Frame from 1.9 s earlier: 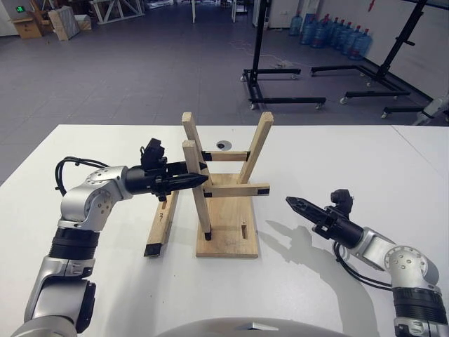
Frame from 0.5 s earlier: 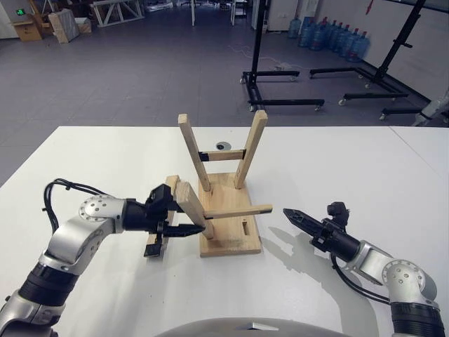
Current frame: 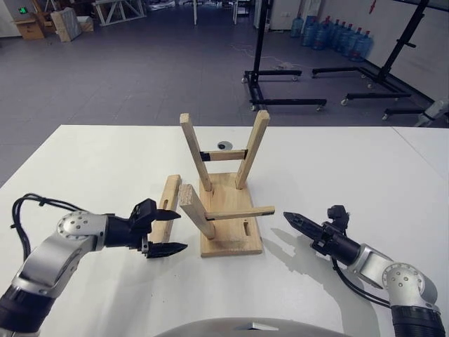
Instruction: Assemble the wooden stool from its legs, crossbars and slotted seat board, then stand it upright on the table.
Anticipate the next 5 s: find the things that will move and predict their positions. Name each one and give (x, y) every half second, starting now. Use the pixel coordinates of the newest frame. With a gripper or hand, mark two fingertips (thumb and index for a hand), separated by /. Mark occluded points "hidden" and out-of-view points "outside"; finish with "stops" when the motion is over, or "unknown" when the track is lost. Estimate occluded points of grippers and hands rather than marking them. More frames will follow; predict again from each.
wooden stool frame with slotted seat: (227, 192) (226, 192) (226, 192) (226, 192) (226, 192) (226, 192) (226, 192) (226, 192) (226, 192) (222, 188) (218, 184)
wooden leg with crossbar: (199, 212) (197, 212) (197, 212) (197, 212) (197, 212) (197, 212) (197, 212) (197, 212) (197, 212) (192, 206) (188, 201)
wooden leg with slot: (163, 216) (163, 216) (162, 216) (152, 197) (165, 149) (213, 124) (230, 137) (241, 138) (271, 173) (282, 192) (280, 193)
left gripper: (188, 246)/(182, 216) (180, 194)/(159, 190) (173, 218)/(152, 216) (160, 204)/(146, 201) (166, 168)/(154, 164) (201, 156)/(193, 145) (210, 169)/(203, 155) (209, 170)/(209, 156) (176, 163)/(171, 151) (161, 159)/(154, 148) (177, 157)/(169, 143)
right gripper: (283, 214)/(285, 212) (287, 227)/(289, 225) (295, 210)/(297, 208) (294, 198)/(297, 196) (281, 159)/(285, 157) (256, 123)/(258, 121) (236, 130)/(231, 125) (241, 128)/(238, 122) (271, 164)/(269, 155) (280, 191)/(279, 177) (277, 200)/(276, 180)

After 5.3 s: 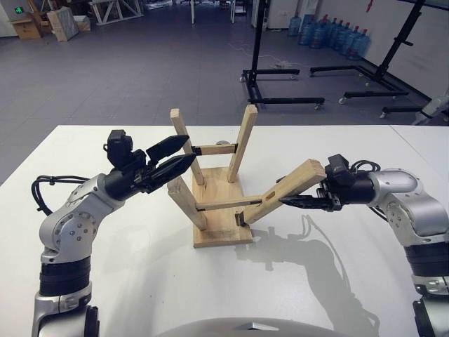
wooden stool frame with slotted seat: (218, 185) (220, 186) (219, 185) (219, 185) (218, 183) (219, 182) (218, 179) (218, 177) stops
wooden leg with crossbar: (188, 203) (190, 203) (190, 202) (191, 201) (189, 200) (194, 199) (204, 195) (212, 192) stops
wooden leg with slot: (280, 193) (276, 196) (272, 196) (269, 194) (266, 194) (268, 190) (272, 180) (275, 171) stops
left gripper: (196, 154)/(189, 136) (203, 159)/(194, 138) (202, 158)/(193, 138) (202, 158)/(195, 136) (207, 154)/(198, 132) (213, 151)/(204, 130) (225, 149)/(213, 128) (235, 147)/(221, 127) stops
right gripper: (279, 200)/(276, 180) (273, 204)/(270, 184) (269, 204)/(265, 185) (266, 201)/(262, 183) (261, 204)/(257, 180) (259, 189)/(261, 157) (260, 141)/(278, 109) (257, 110)/(284, 79) (234, 153)/(246, 124) (248, 147)/(262, 125) (271, 130)/(291, 115)

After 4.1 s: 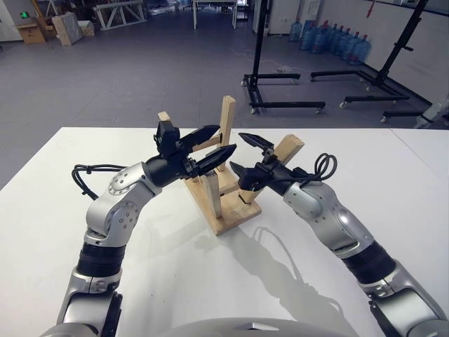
wooden leg with crossbar: (213, 193) (213, 193) (213, 192) (212, 191) (207, 189) (204, 185) (201, 181) (200, 179) (199, 177) (196, 177) (181, 179)
wooden leg with slot: (272, 170) (272, 169) (272, 169) (271, 169) (268, 169) (267, 170) (266, 170) (264, 169) (263, 168) (261, 170) (253, 184)
left gripper: (236, 145)/(220, 126) (237, 144)/(221, 125) (237, 144)/(221, 124) (235, 143)/(220, 123) (227, 137)/(210, 118) (223, 133)/(206, 116) (219, 129)/(202, 113) (216, 123)/(198, 108) (214, 115)/(194, 101) (205, 105)/(182, 93) (169, 91)/(142, 84)
right gripper: (229, 161)/(239, 133) (252, 144)/(268, 123) (276, 126)/(297, 113) (293, 112)/(320, 104) (287, 112)/(318, 99) (287, 103)/(320, 88) (286, 94)/(322, 76) (293, 85)/(328, 70) (303, 76)/(337, 66) (300, 84)/(329, 76) (246, 159)/(257, 143)

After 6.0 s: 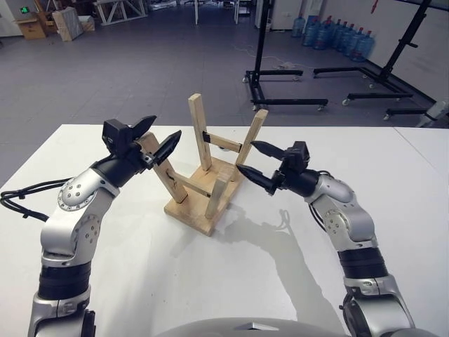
wooden stool frame with slotted seat: (209, 179) (208, 182) (206, 187) (207, 187) (210, 187) (213, 187) (214, 187) (214, 186) (214, 187) (216, 198) (221, 222)
wooden leg with crossbar: (164, 168) (165, 161) (169, 158) (168, 158) (169, 160) (170, 161) (171, 162) (171, 160) (172, 160) (177, 168) (186, 199)
wooden leg with slot: (217, 194) (180, 201) (157, 206) (159, 207) (166, 209) (172, 211) (176, 211) (176, 207) (174, 204) (169, 202) (173, 193)
left gripper: (181, 130)/(156, 116) (182, 121)/(158, 105) (166, 105)/(141, 88) (139, 110)/(113, 90) (160, 159)/(138, 136) (180, 208)/(164, 183) (193, 235)/(180, 210) (194, 229)/(182, 209) (193, 225)/(184, 210) (189, 227)/(181, 216) (186, 226)/(179, 220)
right gripper: (236, 165)/(250, 143) (247, 191)/(256, 164) (254, 206)/(263, 183) (252, 211)/(265, 188) (249, 215)/(262, 191) (245, 218)/(259, 194) (243, 219)/(256, 196) (245, 217)/(255, 197) (246, 216)/(254, 199) (249, 220)/(257, 209) (261, 230)/(266, 222)

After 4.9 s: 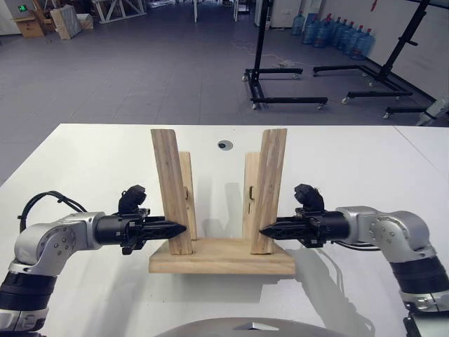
wooden stool frame with slotted seat: (221, 221) (221, 224) (220, 227) (220, 227) (224, 225) (232, 222) (247, 213) (242, 213) (235, 216) (234, 216) (241, 196)
wooden leg with crossbar: (186, 197) (186, 211) (186, 225) (186, 225) (190, 223) (197, 220) (210, 213) (205, 213) (198, 215) (197, 218) (195, 165)
wooden leg with slot: (173, 192) (175, 196) (177, 199) (178, 199) (182, 196) (189, 192) (206, 185) (200, 185) (192, 188) (192, 187) (194, 204)
left gripper: (187, 228)/(180, 222) (182, 217)/(174, 211) (177, 206)/(168, 201) (154, 263)/(152, 240) (155, 281)/(155, 253) (173, 274)/(170, 247) (184, 249)/(182, 235) (183, 250)/(180, 234) (191, 263)/(186, 235) (194, 256)/(188, 244) (186, 200)/(179, 201)
right gripper: (260, 231)/(265, 222) (266, 227)/(269, 221) (272, 224)/(272, 220) (290, 271)/(288, 245) (289, 281)/(293, 252) (277, 267)/(291, 246) (290, 258)/(300, 241) (287, 254)/(296, 239) (279, 259)/(288, 242) (279, 258)/(289, 242) (303, 209)/(308, 209)
passerby's right hand: outside outside (130, 60)/(127, 65) (168, 51)/(165, 55) (197, 40)/(195, 44) (222, 28)/(220, 31) (246, 18)/(243, 20) outside outside outside outside

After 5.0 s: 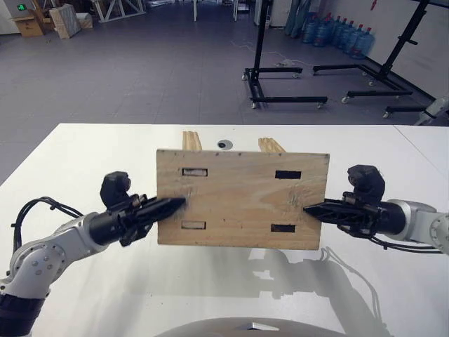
wooden stool frame with slotted seat: (241, 196) (284, 200) (272, 205) (260, 210) (257, 211) (252, 211) (247, 210) (244, 209) (239, 193) (233, 172) (228, 151)
wooden leg with crossbar: (195, 165) (234, 187) (226, 192) (218, 198) (217, 199) (212, 199) (209, 198) (207, 197) (204, 183) (200, 165) (197, 148)
wooden leg with slot: (194, 204) (229, 229) (219, 238) (208, 247) (206, 249) (201, 249) (196, 248) (192, 245) (191, 227) (192, 204) (193, 180)
left gripper: (186, 200)/(179, 201) (219, 174)/(212, 187) (195, 170)/(193, 181) (170, 165)/(174, 175) (153, 158)/(142, 152) (157, 191)/(143, 162) (168, 210)/(153, 175) (179, 222)/(163, 186) (190, 208)/(170, 178) (200, 186)/(177, 166) (210, 165)/(184, 154)
right gripper: (303, 209)/(308, 209) (370, 196)/(366, 204) (357, 189)/(354, 207) (345, 182)/(343, 210) (338, 153)/(340, 163) (359, 157)/(362, 168) (349, 192)/(352, 186) (330, 233)/(334, 204) (313, 213)/(320, 185) (296, 179)/(308, 157) (280, 145)/(295, 129)

